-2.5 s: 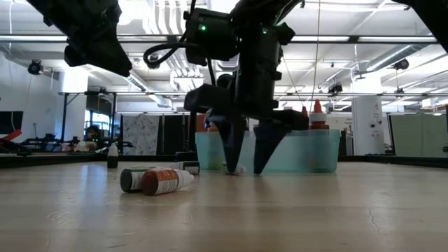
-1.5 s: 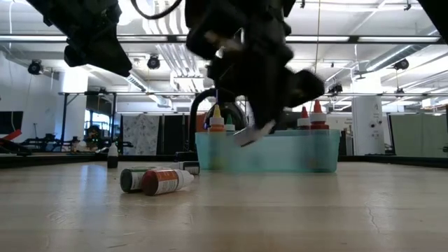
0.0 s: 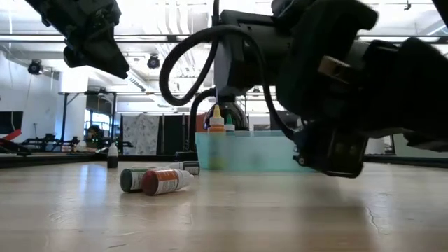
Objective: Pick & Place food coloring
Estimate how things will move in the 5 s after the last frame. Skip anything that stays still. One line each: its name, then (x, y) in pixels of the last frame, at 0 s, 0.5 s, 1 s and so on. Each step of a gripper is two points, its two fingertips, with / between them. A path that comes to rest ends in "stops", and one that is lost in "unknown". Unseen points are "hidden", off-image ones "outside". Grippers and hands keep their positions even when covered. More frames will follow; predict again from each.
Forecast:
blue food coloring bottle: hidden hidden hidden (411, 190) (412, 190) (413, 190) (413, 190) (413, 190) (387, 186) (344, 181) (301, 176)
robot's right gripper: outside outside (445, 105)/(413, 119) (405, 117)/(386, 126) (424, 122)/(420, 130) (425, 133)/outside (421, 189)/outside (421, 212)/(445, 211) (413, 204)/(417, 204) (431, 105)/(431, 105) (304, 119)/(312, 124)

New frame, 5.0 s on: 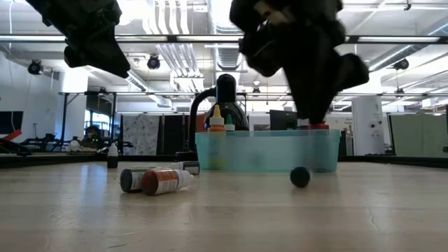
blue food coloring bottle: (301, 176) (305, 176) (302, 176) (291, 176) (286, 176) (291, 176) (290, 176) (381, 136) hidden hidden hidden
robot's right gripper: (304, 119)/(312, 124) (313, 133)/(302, 143) (317, 142)/(290, 145) (310, 167)/(284, 165) (306, 175)/(279, 172) (308, 181)/(288, 179) (304, 181)/(292, 179) (355, 148)/(351, 149) outside outside outside

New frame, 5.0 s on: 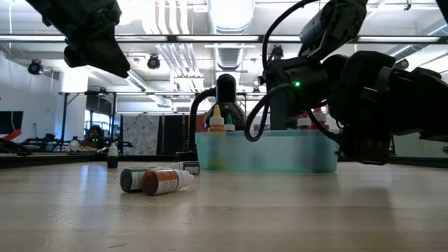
red food coloring bottle: (167, 181) (167, 181) (167, 181) (167, 181) (167, 181) (167, 181) (167, 181) (166, 181) (166, 181) (192, 171) (234, 153)
robot's right gripper: outside outside (330, 173)/(347, 178) (190, 87)/(189, 103) (193, 79)/(177, 87) (172, 126)/(157, 129) (193, 163)/(173, 157) (192, 177)/(176, 171) (187, 189)/(175, 184) (185, 186)/(181, 184) (254, 149)/(254, 151)

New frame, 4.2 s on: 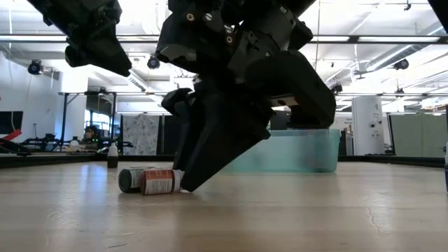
red food coloring bottle: (166, 181) (209, 163) (291, 147) (376, 142) (380, 151) (383, 161) (384, 165) stops
robot's right gripper: (185, 187)/(177, 183) (205, 182)/(201, 182) (303, 132)/(304, 134) (423, 133)/(427, 134) (395, 155)/(401, 157) (378, 166)/(389, 168) (274, 158)/(284, 162) (150, 72)/(152, 77) (149, 85)/(155, 91) (171, 120)/(173, 122) (165, 130)/(168, 131)

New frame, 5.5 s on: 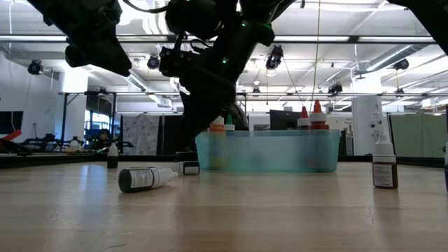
black food coloring bottle: (184, 168) (184, 168) (184, 168) (185, 168) (179, 165) (141, 152) (103, 138) (95, 145) (95, 158) (95, 169) (96, 169)
robot's right gripper: (176, 147)/(180, 145) (167, 156)/(172, 153) (174, 173)/(177, 168) (176, 175)/(177, 173) (175, 173)/(176, 172) (140, 140)/(144, 141) (84, 127)/(91, 131) (92, 135)/(101, 139) (96, 143)/(105, 148) (94, 136)/(99, 139) (124, 97)/(128, 99)

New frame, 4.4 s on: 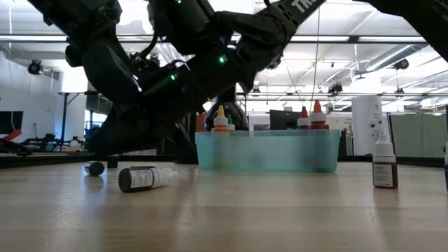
robot's left gripper: (129, 72)/(132, 67) (129, 72)/(132, 67) (131, 70)/(134, 66) (137, 59)/(140, 54) (117, 21)/(119, 14) (94, 34)/(97, 28) (90, 47)/(92, 42) (103, 60)/(106, 56) (102, 67)/(98, 63) (84, 115)/(74, 113) (102, 156)/(91, 159)
robot's right gripper: (91, 145)/(96, 148) (121, 103)/(125, 105) (145, 96)/(149, 98) (151, 98)/(155, 99) (161, 102)/(165, 104) (108, 88)/(113, 92) (102, 94)/(106, 98) (163, 91)/(168, 94) (197, 69)/(205, 74) (346, 23)/(354, 25) (353, 9)/(359, 12)

